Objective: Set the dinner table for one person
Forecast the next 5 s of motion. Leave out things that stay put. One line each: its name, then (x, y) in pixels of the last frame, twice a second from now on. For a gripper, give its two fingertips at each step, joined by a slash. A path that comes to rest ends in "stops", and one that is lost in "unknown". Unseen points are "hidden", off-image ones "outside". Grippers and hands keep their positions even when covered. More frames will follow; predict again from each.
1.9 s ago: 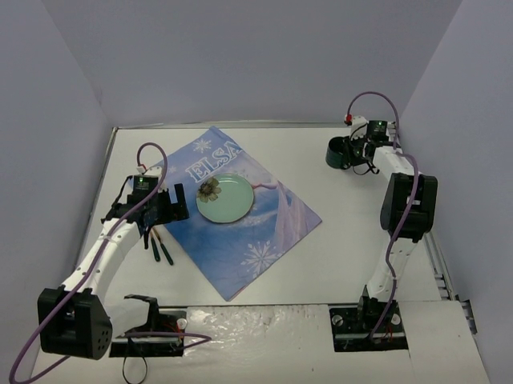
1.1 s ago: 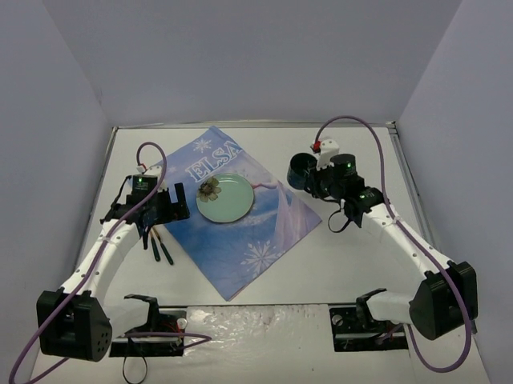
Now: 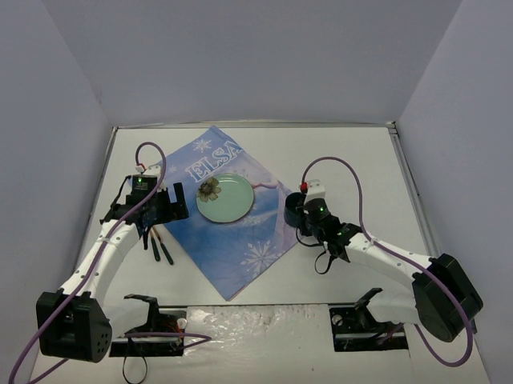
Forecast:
gold fork with dark handle: (151, 235) (151, 235) (151, 235) (151, 235) (151, 235) (151, 235) (147, 236) (140, 236) (131, 227) (146, 195) (176, 170)
robot's left gripper: (157, 217)/(186, 211) (157, 217)/(186, 211) (155, 219)/(185, 212) (148, 241)/(174, 227) (137, 245)/(152, 233) (141, 249)/(152, 240) (144, 245)/(150, 241) (140, 246)/(143, 244) (123, 221)/(126, 219) (141, 193)/(145, 193) (177, 169)/(179, 170)
robot's right gripper: (301, 220)/(305, 219) (300, 221)/(304, 220) (292, 212)/(317, 210) (292, 186)/(320, 181) (285, 194)/(311, 186) (283, 195)/(308, 186) (282, 196)/(307, 187) (280, 198)/(306, 188) (280, 198)/(305, 188) (279, 199)/(305, 188) (276, 198)/(300, 186)

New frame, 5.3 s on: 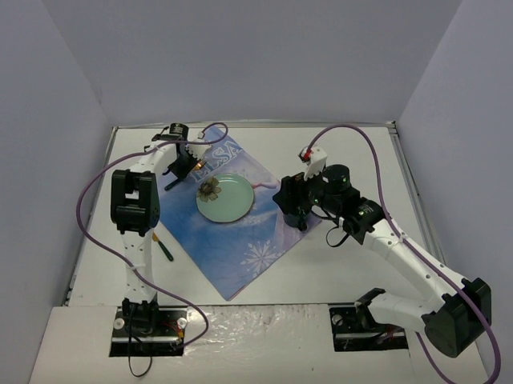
gold knife with dark handle: (157, 239) (157, 239) (157, 239) (157, 239) (157, 239) (157, 239) (157, 239) (154, 239) (185, 222) (236, 225) (259, 233)
robot's left gripper: (182, 178)/(184, 180) (184, 175)/(186, 177) (183, 177)/(185, 179) (172, 171)/(190, 186) (146, 190)/(176, 183) (149, 244)/(171, 228) (153, 256)/(167, 244) (154, 247)/(157, 245) (170, 218)/(174, 216) (252, 231)/(255, 233) (248, 244)/(251, 247)
robot's right gripper: (274, 197)/(298, 185) (272, 197)/(296, 184) (272, 196)/(296, 184) (272, 197)/(296, 184) (272, 197)/(296, 185) (275, 206)/(298, 193) (279, 208)/(303, 194) (280, 210)/(304, 196) (282, 206)/(307, 192) (303, 188)/(333, 177) (313, 189)/(345, 179)

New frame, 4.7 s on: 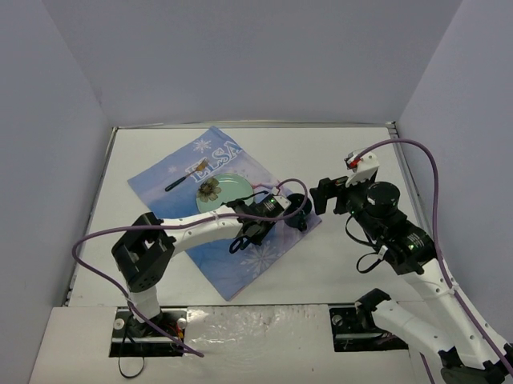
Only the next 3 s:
robot's left gripper: (253, 235)/(256, 237) (250, 243)/(253, 246) (249, 241)/(254, 247) (234, 221)/(258, 239) (139, 199)/(176, 196) (98, 239)/(136, 226) (95, 244)/(131, 230)
robot's right gripper: (311, 189)/(343, 178) (313, 189)/(346, 179) (313, 189)/(345, 179) (317, 179)/(352, 170) (344, 166)/(383, 165) (365, 177)/(404, 185) (369, 182)/(407, 192)

